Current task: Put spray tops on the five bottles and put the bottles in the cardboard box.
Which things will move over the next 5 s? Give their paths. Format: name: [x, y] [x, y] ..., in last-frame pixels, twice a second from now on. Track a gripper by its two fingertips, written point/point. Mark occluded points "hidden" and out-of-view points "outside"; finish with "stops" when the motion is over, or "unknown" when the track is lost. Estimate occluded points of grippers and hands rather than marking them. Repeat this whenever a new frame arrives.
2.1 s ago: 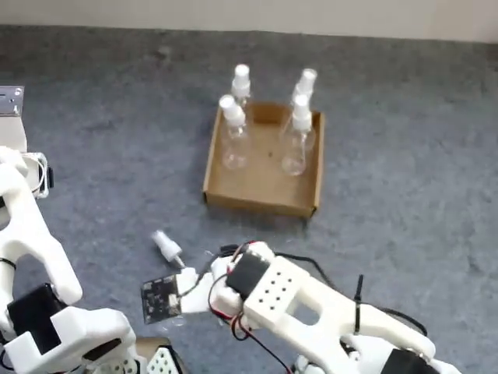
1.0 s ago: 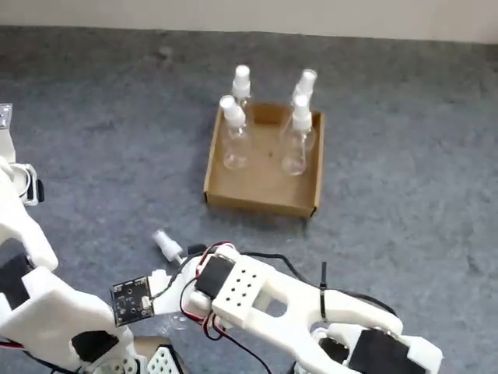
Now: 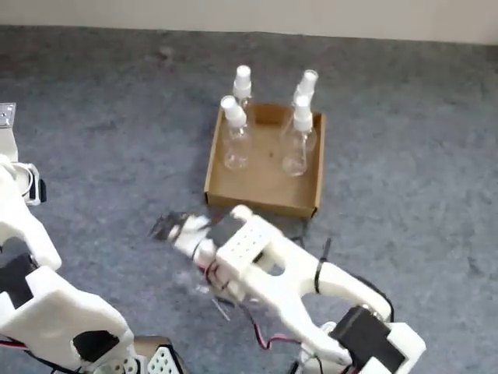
white spray top with tube: [198, 258] [199, 257] [199, 257] [199, 257] [199, 258] [196, 259] [182, 258] [168, 257] hidden hidden hidden
clear plastic bottle: [218, 290] [249, 251] [358, 198] [410, 223] [409, 221] [410, 219] [411, 219] [412, 219] hidden hidden hidden
left gripper: [13, 207]/[38, 204] [13, 207]/[38, 204] [86, 200]/[115, 202] [148, 215]/[174, 216] [173, 223]/[194, 223] [176, 230]/[196, 232] [175, 232]/[194, 242] [174, 235]/[193, 251] [168, 237]/[185, 250] [163, 239]/[178, 250] [158, 240]/[172, 249]
right gripper: [217, 304]/[228, 277] [247, 265]/[261, 241] [349, 219]/[373, 199] [397, 237]/[423, 222] [395, 236]/[422, 221] [395, 235]/[422, 219] [394, 235]/[422, 220] [394, 235]/[422, 221] [399, 225]/[426, 215] [404, 215]/[431, 210] [407, 209]/[434, 208]

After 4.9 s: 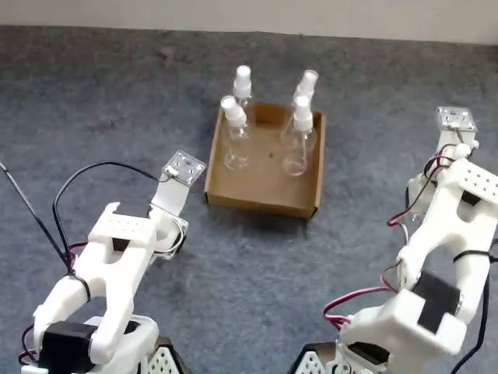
white spray top with tube: hidden hidden hidden hidden [118, 191] [130, 179] [146, 164] [148, 158] [146, 150] [149, 136] [159, 122]
clear plastic bottle: hidden hidden hidden hidden [255, 218] [240, 229] [220, 243] [216, 245] [214, 247] [212, 250] [212, 250]
left gripper: [158, 240]/[172, 249] [158, 240]/[172, 249] [158, 240]/[172, 249] [136, 198]/[153, 203] [113, 156]/[134, 157] [110, 142]/[133, 139] [110, 135]/[136, 128] [108, 130]/[135, 121] [106, 124]/[133, 114] [105, 121]/[130, 112] [106, 128]/[125, 122]
right gripper: [408, 206]/[434, 206] [405, 221]/[431, 218] [395, 226]/[429, 219] [321, 222]/[353, 208] [247, 218]/[278, 197] [214, 227]/[244, 202] [191, 240]/[221, 212] [186, 241]/[215, 212] [184, 243]/[211, 212] [181, 247]/[205, 214] [182, 248]/[205, 215]

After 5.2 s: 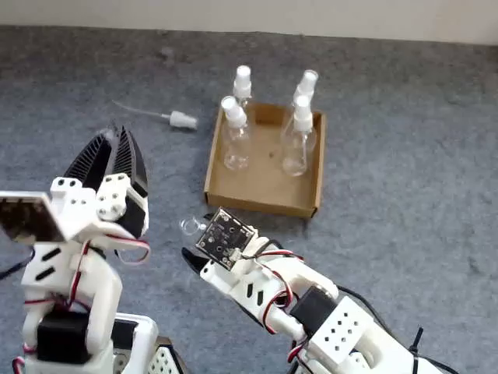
white spray top with tube: [163, 116] [163, 116] [163, 116] [163, 116] [163, 116] [163, 116] [161, 123] [161, 166] [160, 172] [160, 172] [154, 177]
left gripper: [106, 131]/[123, 126] [113, 150]/[130, 147] [120, 169]/[136, 169] [125, 182]/[142, 183] [126, 161]/[167, 164] [135, 104]/[175, 97] [150, 123]/[172, 122] [141, 150]/[160, 151] [119, 173]/[139, 185] [154, 138]/[178, 153] [164, 156]/[183, 173]
right gripper: [182, 248]/[205, 215] [251, 247]/[276, 225] [319, 245]/[347, 234] [368, 244]/[397, 242] [373, 234]/[402, 235] [373, 234]/[402, 235] [368, 232]/[396, 233] stops

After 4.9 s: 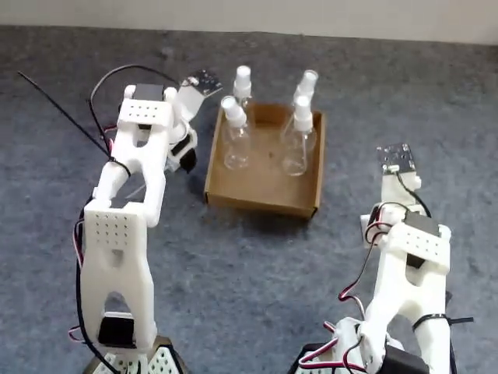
white spray top with tube: [157, 175] [140, 182] [135, 207] [131, 229] hidden hidden hidden hidden [49, 285] [132, 229] [154, 239]
left gripper: [168, 154]/[188, 173] [148, 161]/[161, 171] [149, 186]/[164, 195] [147, 206]/[162, 215] [110, 217]/[126, 223] [25, 282]/[44, 279] [5, 303]/[25, 298] [17, 301]/[37, 297] [40, 263]/[61, 262] [129, 203]/[148, 206] [151, 214]/[170, 217]
right gripper: [366, 232]/[395, 233] [366, 232]/[395, 233] [367, 242]/[396, 243] [368, 250]/[397, 251] stops

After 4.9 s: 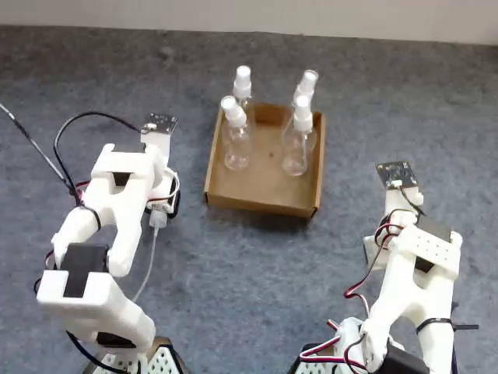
white spray top with tube: [155, 239] [152, 241] [149, 242] [147, 244] [148, 245] [142, 230] [115, 191] [94, 166] [116, 164] [141, 168] [170, 195]
clear plastic bottle: hidden hidden hidden hidden hidden hidden [280, 206] [218, 223] [208, 236] [199, 246] [203, 242]
left gripper: [152, 214]/[171, 217] [148, 215]/[168, 218] [145, 215]/[164, 218] [143, 216]/[161, 219] [143, 217]/[162, 221] [136, 197]/[155, 200] [96, 152]/[122, 149] [61, 130]/[93, 119] [77, 131]/[106, 119] [100, 137]/[126, 125] [140, 159]/[164, 150]
right gripper: [368, 254]/[397, 254] [368, 252]/[397, 252] [369, 251]/[397, 251] [369, 244]/[398, 244] [366, 240]/[395, 239] [336, 222]/[366, 215] [257, 204]/[289, 186] [195, 224]/[226, 198] [184, 237]/[212, 208] [175, 247]/[201, 214] [179, 242]/[208, 212]

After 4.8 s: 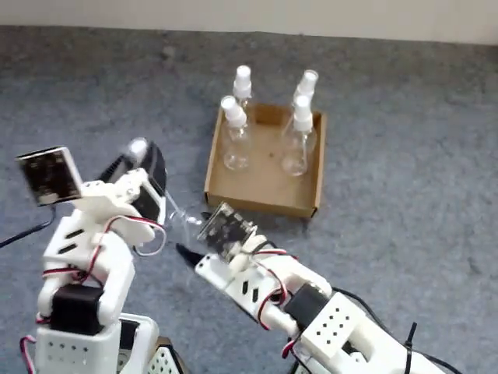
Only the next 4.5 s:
white spray top with tube: [161, 187] [184, 208] [195, 211] [206, 210] [206, 201] [206, 191] [217, 170] [230, 161] [206, 129] [200, 153]
clear plastic bottle: [200, 245] [208, 238] [216, 232] [223, 232] [226, 226] [233, 218] [237, 198] [246, 189] [222, 157] [212, 178]
left gripper: [128, 152]/[152, 141] [159, 170]/[182, 164] [171, 176]/[195, 171] [181, 180]/[205, 180] [181, 171]/[206, 172] [181, 170]/[232, 180] [186, 178]/[238, 195] [163, 190]/[222, 210] [171, 190]/[226, 213] [172, 182]/[226, 211]
right gripper: [176, 245]/[203, 213] [184, 239]/[214, 212] [192, 233]/[221, 208] [198, 235]/[227, 208] [198, 231]/[227, 198] [202, 230]/[231, 187] [205, 193]/[240, 165] [216, 181]/[251, 157] [194, 150]/[231, 131] [184, 173]/[224, 153]

